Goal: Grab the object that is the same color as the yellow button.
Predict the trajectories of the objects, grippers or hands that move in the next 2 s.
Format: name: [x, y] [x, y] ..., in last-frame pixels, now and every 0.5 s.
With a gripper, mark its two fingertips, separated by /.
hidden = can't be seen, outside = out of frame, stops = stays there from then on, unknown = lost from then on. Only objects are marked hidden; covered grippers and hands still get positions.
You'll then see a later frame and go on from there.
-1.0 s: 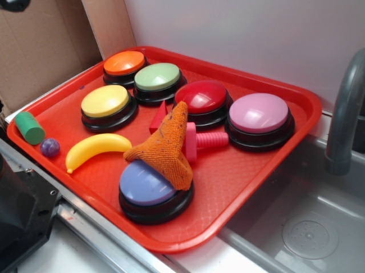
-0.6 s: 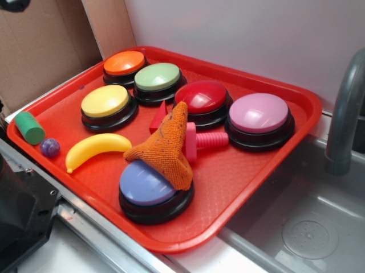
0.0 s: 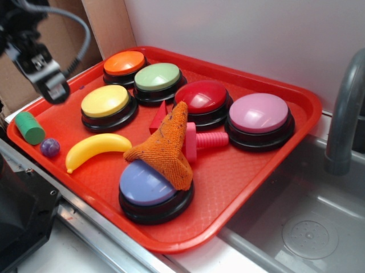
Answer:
yellow toy banana: [96, 147] [96, 147] [96, 147] [96, 133] [90, 87]
robot's right gripper: [42, 77]/[62, 93] [74, 125]/[94, 145] [87, 144]/[106, 164] [85, 149]/[99, 162] [75, 97]/[94, 102]

